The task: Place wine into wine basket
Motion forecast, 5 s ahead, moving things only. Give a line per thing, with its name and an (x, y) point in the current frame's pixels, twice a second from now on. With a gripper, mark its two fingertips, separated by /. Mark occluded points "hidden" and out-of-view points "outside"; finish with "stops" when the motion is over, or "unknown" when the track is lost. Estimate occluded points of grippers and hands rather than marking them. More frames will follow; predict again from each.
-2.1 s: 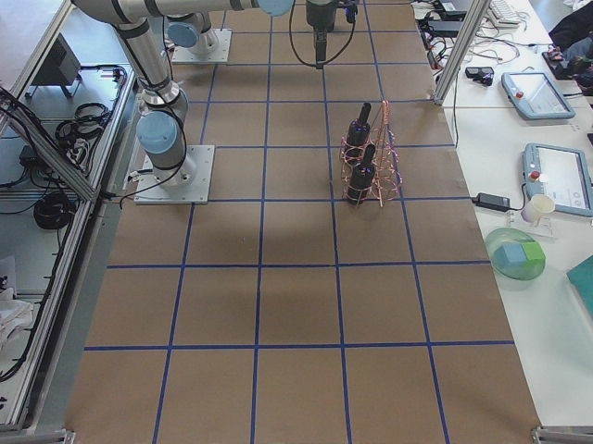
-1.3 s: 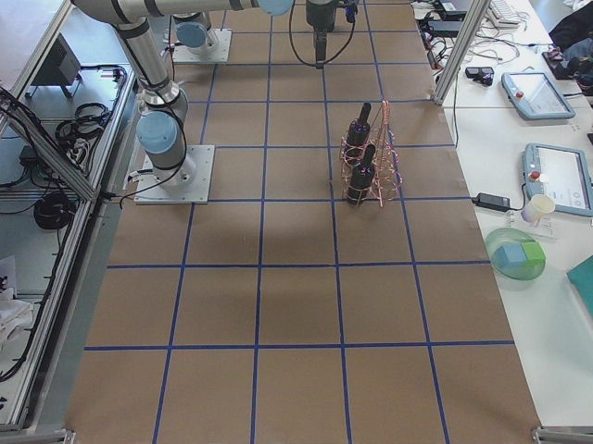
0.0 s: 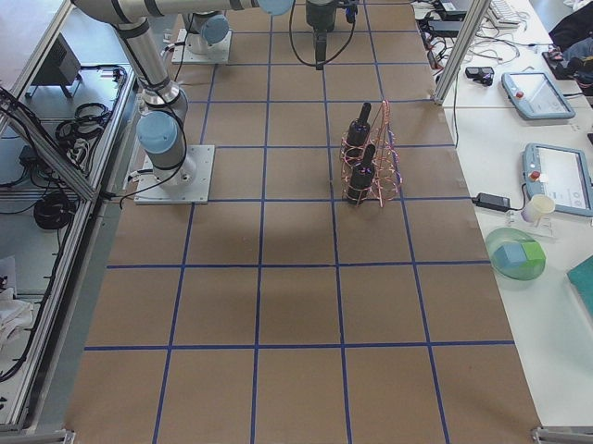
robot's left gripper: outside outside outside outside outside outside outside outside (318, 6)/(321, 9) (296, 30)/(301, 33) (288, 36)/(293, 40)

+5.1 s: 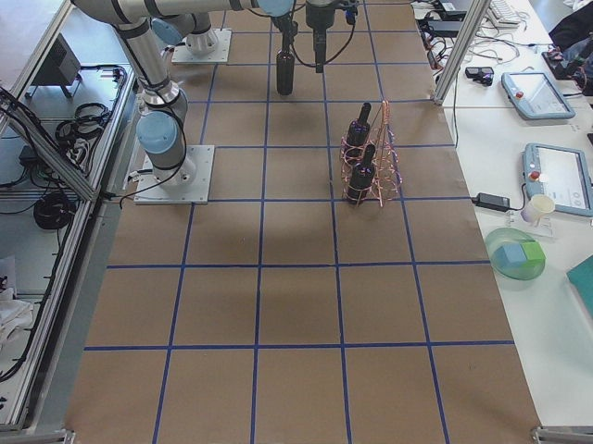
robot's left gripper: (287, 37)/(292, 41) (283, 38)/(288, 42) (281, 41)/(287, 45) (280, 43)/(285, 47) (272, 39)/(282, 48) (279, 21)/(294, 33) outside/(309, 4) outside outside outside outside
robot's right gripper: (319, 54)/(319, 72) (319, 54)/(319, 72) (319, 55)/(319, 72) (319, 55)/(319, 73) (318, 56)/(319, 73) (318, 61)/(318, 77) (317, 61)/(317, 76) (313, 42)/(315, 59) (300, 24)/(302, 39) (292, 24)/(293, 38) (287, 33)/(286, 46)

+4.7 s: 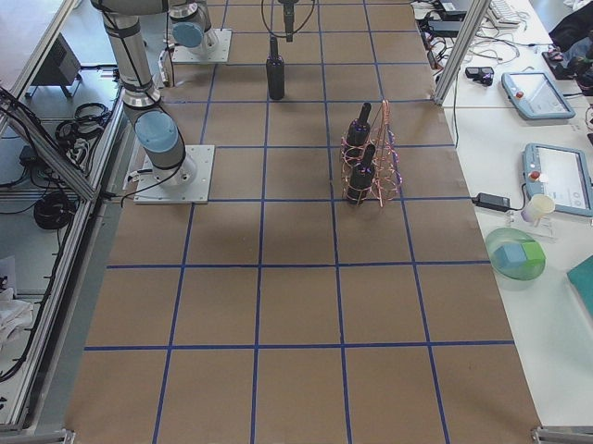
dark wine bottle: (275, 73) (275, 73) (275, 73) (275, 73) (275, 73) (275, 73) (275, 73) (276, 73) (281, 69) (296, 63) (305, 83)
robot's right gripper: (290, 27)/(290, 41) (285, 36)/(285, 49) (284, 40)/(283, 52) (282, 44)/(282, 54) (280, 44)/(279, 53) (277, 47)/(276, 56) (274, 46)/(273, 56) (272, 50)/(271, 55) (277, 47)/(276, 52) (292, 37)/(292, 42) (301, 45)/(303, 51)

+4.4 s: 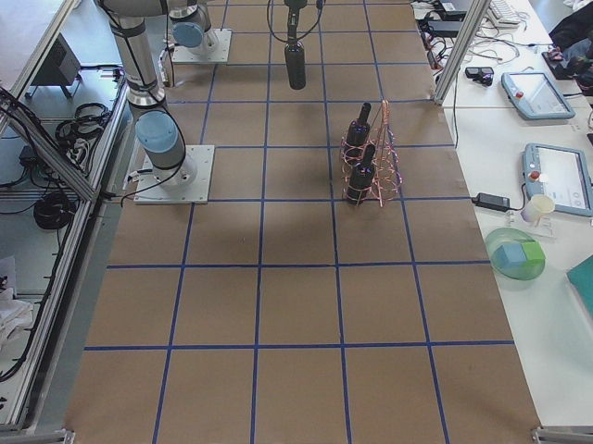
dark wine bottle: (296, 61) (304, 81) (313, 101) (326, 115) (343, 123) (360, 130) (362, 133) (364, 135) (366, 138) (364, 138) (362, 141)
robot's right gripper: (291, 38)/(290, 43) (301, 43)/(302, 49) (306, 70)/(310, 77) (325, 95)/(331, 102) (343, 102)/(350, 108) (355, 106)/(362, 112) (358, 110)/(366, 116) (359, 113)/(367, 119) (361, 115)/(369, 121) (360, 119)/(367, 124) (354, 122)/(361, 128)

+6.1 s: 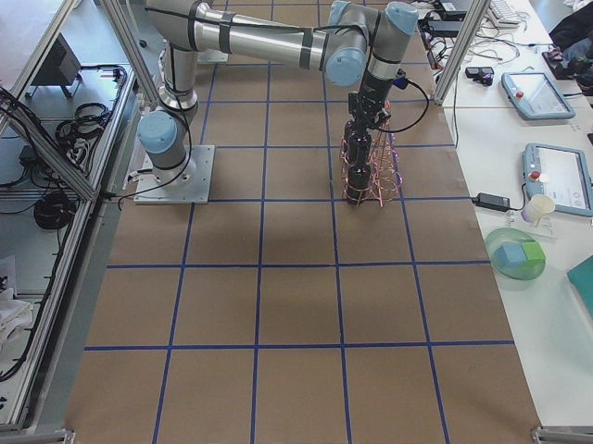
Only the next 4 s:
robot's right gripper: (354, 130)/(362, 136) (355, 132)/(362, 138) (355, 134)/(363, 139) (355, 135)/(362, 141) (349, 114)/(369, 128) (340, 86)/(356, 101) (329, 65)/(333, 83) (321, 55)/(320, 73) (315, 52)/(312, 69)

